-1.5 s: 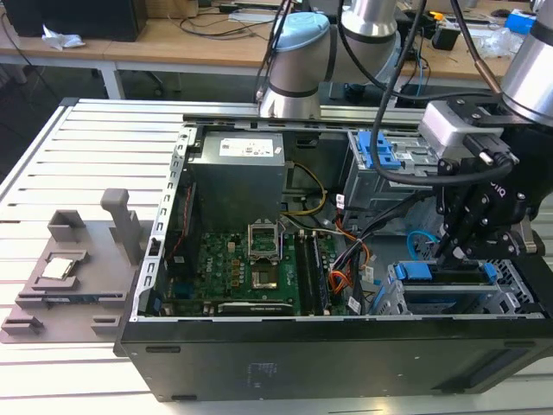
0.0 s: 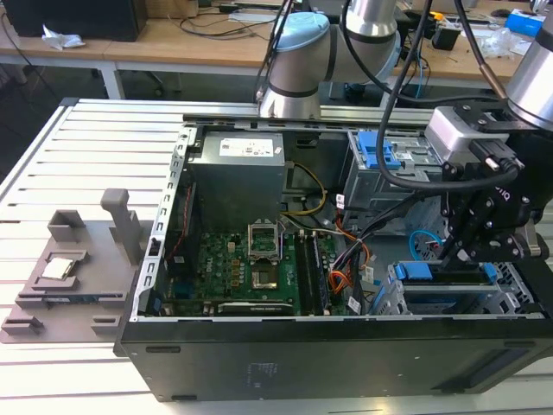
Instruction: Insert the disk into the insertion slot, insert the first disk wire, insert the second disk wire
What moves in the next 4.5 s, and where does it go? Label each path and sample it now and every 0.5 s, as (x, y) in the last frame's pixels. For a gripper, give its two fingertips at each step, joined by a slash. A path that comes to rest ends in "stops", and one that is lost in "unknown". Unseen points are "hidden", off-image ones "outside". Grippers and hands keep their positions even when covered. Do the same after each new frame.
gripper: (447, 257)/(450, 262) (447, 258)/(449, 262) (445, 260)/(448, 265) (445, 262)/(447, 267) (445, 262)/(448, 267) (445, 262)/(448, 267) (451, 248)/(457, 259) (463, 236)/(463, 237) (472, 221)/(472, 221) (472, 220)/(473, 221)

